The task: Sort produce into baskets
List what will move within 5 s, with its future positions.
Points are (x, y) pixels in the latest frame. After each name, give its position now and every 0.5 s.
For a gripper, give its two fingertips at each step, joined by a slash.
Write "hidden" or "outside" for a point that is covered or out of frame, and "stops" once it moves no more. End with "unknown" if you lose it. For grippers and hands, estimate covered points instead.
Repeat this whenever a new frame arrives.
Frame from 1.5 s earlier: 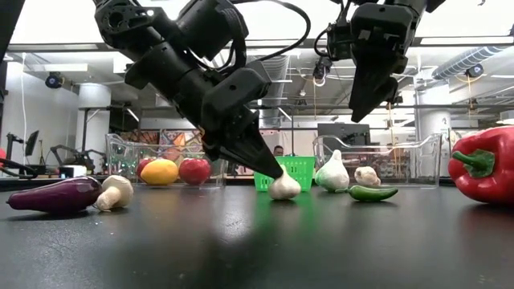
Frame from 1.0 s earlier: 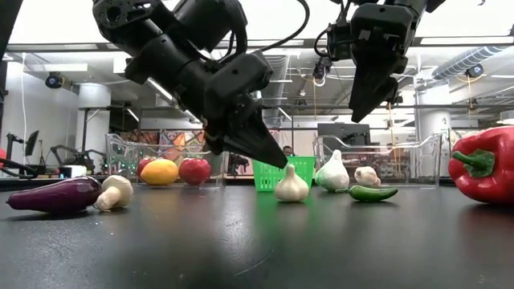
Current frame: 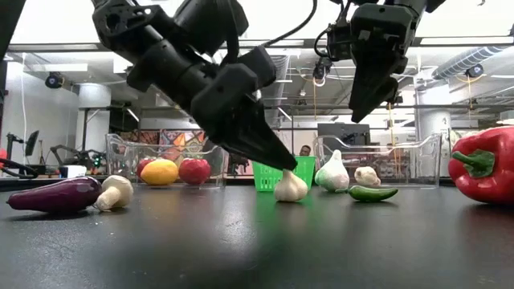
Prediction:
small white garlic bulb: (290, 186) (299, 185) (308, 184) (313, 186) (313, 187) (314, 187) (292, 154) (277, 129) (284, 181) stops
left gripper: (295, 167)/(290, 167) (297, 169)/(293, 168) (300, 171)/(296, 168) (311, 156)/(305, 157) (323, 166)/(315, 166) (327, 172)/(321, 171) (303, 142)/(298, 141) (285, 120)/(280, 120) (295, 129)/(288, 131) (289, 99)/(281, 102) (198, 75)/(194, 75)
right gripper: (355, 122)/(351, 109) (355, 122)/(351, 110) (355, 123)/(350, 110) (355, 123)/(350, 110) (354, 123)/(350, 110) (354, 123)/(350, 110) (351, 123)/(345, 111) (338, 122)/(332, 112) (343, 122)/(335, 111) (356, 120)/(353, 106) (365, 125)/(365, 117)

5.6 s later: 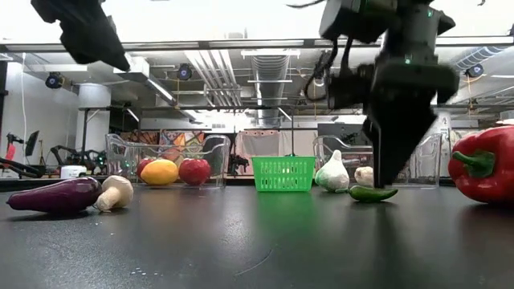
green jalapeno pepper: (371, 193) (371, 193) (364, 174) hidden hidden hidden hidden hidden hidden hidden hidden
purple eggplant: (58, 196) (58, 196) (58, 196) (58, 196) (58, 196) (58, 196) (58, 196) (59, 197) (59, 197) (47, 198) (93, 114)
left gripper: (129, 69)/(125, 69) (133, 81)/(130, 87) (131, 75)/(132, 92) (118, 82)/(116, 101) (105, 88)/(100, 110) (92, 95)/(84, 119) (77, 140)/(76, 149) (63, 182)/(70, 177) (72, 186)/(82, 182) (61, 202)/(87, 204) (109, 121)/(119, 121)
right gripper: (382, 189)/(377, 185) (386, 202)/(381, 198) (381, 181)/(377, 177) (352, 164)/(347, 160) (323, 147)/(316, 142) (294, 130)/(285, 124) (294, 120)/(284, 113) (293, 111)/(284, 102) (293, 111)/(284, 102) (294, 112)/(284, 103) (285, 84)/(277, 72)

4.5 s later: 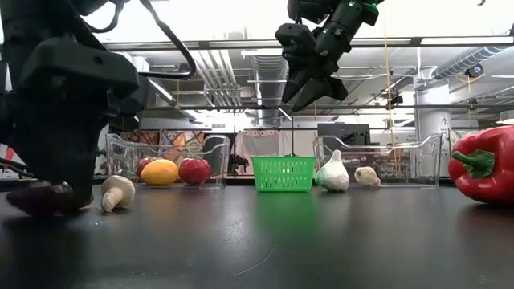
purple eggplant: (47, 198) (93, 114) (139, 30) hidden hidden hidden hidden hidden hidden hidden hidden
left gripper: (61, 202)/(87, 204) (109, 121)/(119, 121) (157, 40)/(151, 39) outside outside outside outside outside outside outside outside
right gripper: (294, 112)/(284, 103) (285, 84)/(277, 72) (276, 56)/(270, 42) outside outside outside outside outside outside outside outside

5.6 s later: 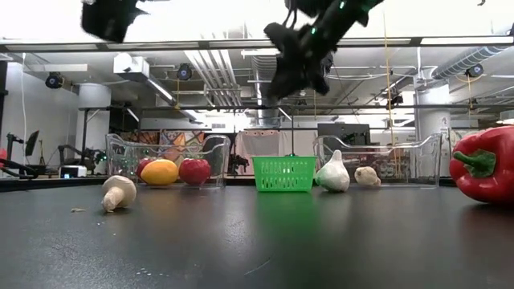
purple eggplant: (275, 96) (280, 122) hidden hidden hidden hidden hidden hidden hidden hidden hidden
red bell pepper: (487, 165) (487, 165) (487, 165) (487, 165) (487, 165) (487, 165) (485, 164) (483, 162) (429, 107) (385, 107) (382, 129)
left gripper: (148, 14)/(119, 40) (110, 58)/(79, 83) (96, 80)/(62, 99) (109, 79)/(80, 101) (118, 79)/(92, 103) (123, 81)/(98, 103) (125, 81)/(100, 104) (125, 81)/(100, 104) (128, 78)/(102, 102) stops
right gripper: (271, 102)/(267, 96) (277, 130)/(270, 123) (283, 133)/(271, 125) (348, 94)/(338, 83) (459, 43)/(416, 71) (508, 74)/(470, 109) (512, 114)/(479, 134) (512, 147)/(474, 150) (447, 100)/(429, 106) (379, 105)/(396, 105) (372, 131)/(393, 124)

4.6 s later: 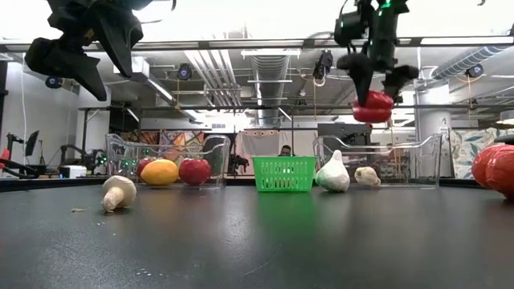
white mushroom: (119, 193) (119, 193) (119, 193) (119, 193) (119, 193) (119, 193) (118, 193) (160, 161) (250, 111) (280, 109) hidden
red bell pepper: (373, 107) (385, 137) (385, 157) (389, 167) stops
beige ginger piece: (367, 177) (367, 177) (367, 177) (342, 179) stops
left gripper: (130, 78)/(104, 101) (130, 78)/(105, 101) (133, 79)/(108, 101) (158, 74)/(129, 102) (171, 126)/(132, 152) (145, 174)/(102, 195) (135, 199)/(102, 208) (170, 170)/(154, 173) (257, 115)/(248, 120) (289, 117)/(279, 121) (292, 129)/(275, 134)
right gripper: (361, 106)/(387, 104) (376, 140)/(395, 132) (374, 146)/(397, 142) (373, 136)/(396, 135) (369, 116)/(393, 118) (368, 114)/(392, 117) (367, 114)/(390, 116) (366, 114)/(390, 116) (365, 111)/(389, 114) (364, 106)/(388, 110) (362, 103)/(385, 108)

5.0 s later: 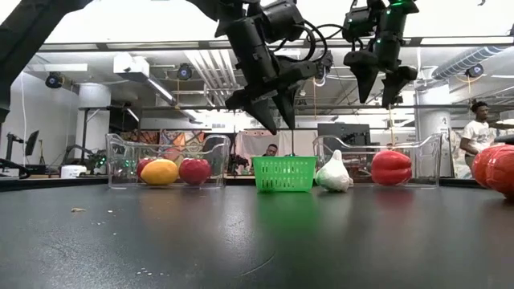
orange-red bell pepper: (498, 170) (498, 170) (498, 170) (498, 170) (498, 170) (498, 171) (499, 171) (491, 162) (431, 118) (359, 87) (360, 112)
left gripper: (292, 129)/(275, 134) (271, 56)/(259, 67) (241, 14)/(230, 28) (237, 11)/(226, 24) (235, 13)/(224, 25) (234, 15)/(223, 27) (232, 17)/(222, 28) (229, 18)/(218, 29) (220, 12)/(209, 25) (214, 2)/(202, 16) outside
right gripper: (362, 103)/(385, 108) (361, 79)/(381, 92) (368, 15)/(384, 47) (458, 39)/(407, 17) (487, 83)/(444, 55) (495, 125)/(483, 110) (500, 161)/(512, 155) (483, 153)/(508, 147) (413, 104)/(450, 104) (342, 74)/(376, 78) (345, 103)/(373, 104)

